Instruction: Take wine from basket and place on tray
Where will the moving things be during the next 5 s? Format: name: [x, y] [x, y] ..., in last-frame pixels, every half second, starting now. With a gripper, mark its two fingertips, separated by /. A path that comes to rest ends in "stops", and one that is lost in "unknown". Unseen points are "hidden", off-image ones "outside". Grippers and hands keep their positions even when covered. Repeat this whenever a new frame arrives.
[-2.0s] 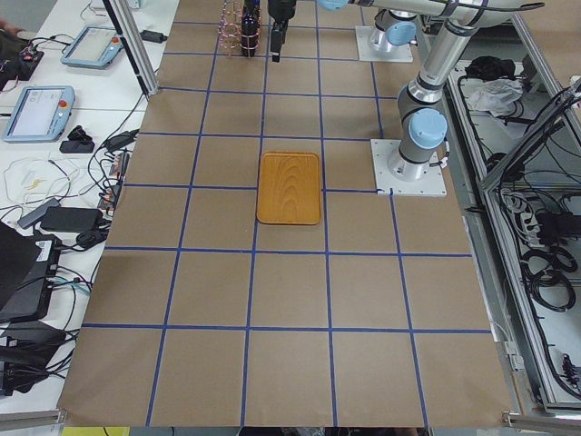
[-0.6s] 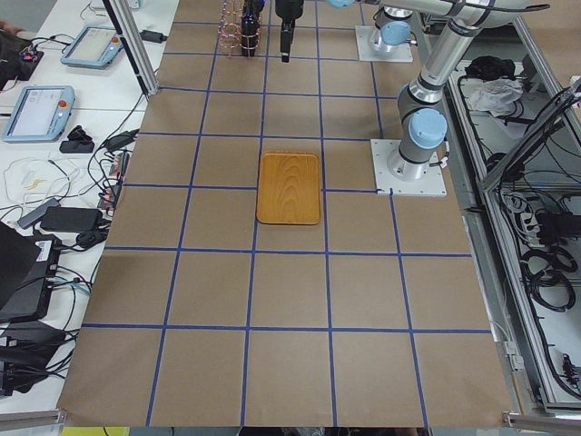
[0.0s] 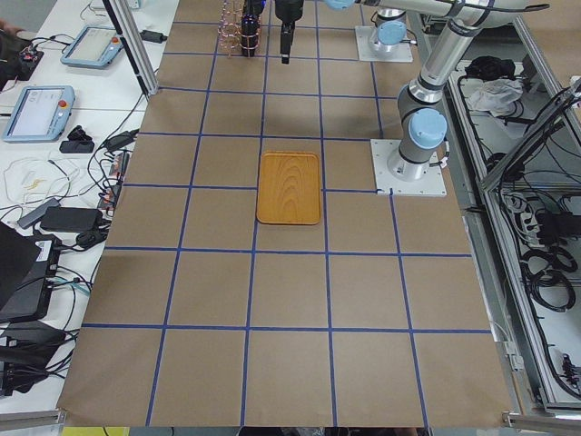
dark wine bottle: [251, 24] [251, 24] [251, 24] [251, 24] [263, 33] [276, 43] [290, 53] [300, 73] [309, 95] [310, 102] [310, 107]
robot's left gripper: [286, 64]/[289, 47] [286, 64]/[289, 47] [286, 64]/[290, 47] [287, 64]/[290, 47] [287, 64]/[290, 47] [289, 65]/[293, 48] [288, 65]/[291, 49] [287, 66]/[291, 49] [285, 73]/[286, 56] stops
robot's right gripper: outside outside outside outside outside outside [289, 20]/[291, 15] [303, 57]/[306, 53] [310, 71]/[313, 67] stops

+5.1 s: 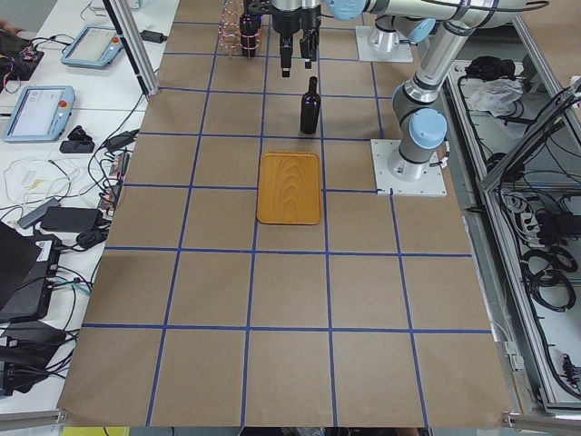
robot's left gripper: [286, 77]/[286, 59] [288, 77]/[289, 59] [296, 76]/[298, 58] [303, 78]/[306, 61] [309, 83]/[312, 67] [310, 89]/[314, 73] [309, 91]/[312, 77] [309, 92]/[312, 80] [310, 92]/[312, 83] stops
robot's right gripper: [309, 69]/[314, 62] [295, 42]/[301, 36] [284, 4]/outside outside outside outside outside outside stops

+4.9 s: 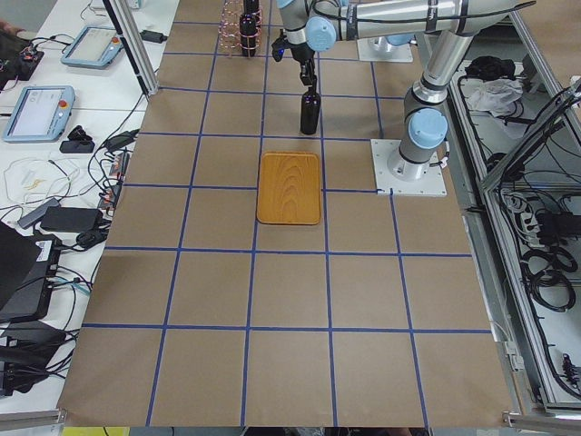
dark wine bottle: [310, 108] [304, 105] [295, 113] [282, 143] [284, 157] [288, 169] stops
robot's left gripper: [312, 91]/[313, 85] [309, 88]/[310, 82] [298, 87]/[299, 81] [284, 126]/[286, 118] [287, 146]/[289, 138] [289, 154]/[291, 146] [289, 155]/[291, 147] [289, 155]/[291, 147] [286, 151]/[291, 131] [287, 120]/[291, 99] [289, 96]/[289, 77]

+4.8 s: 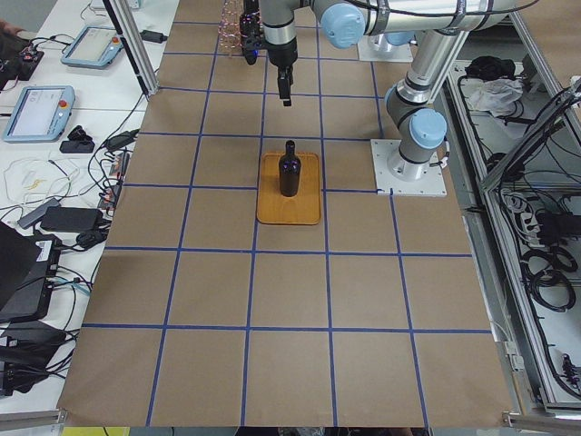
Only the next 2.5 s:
robot's left gripper: [288, 105]/[290, 85] [291, 88]/[290, 69] [289, 82]/[289, 64] [282, 73]/[283, 56] stops

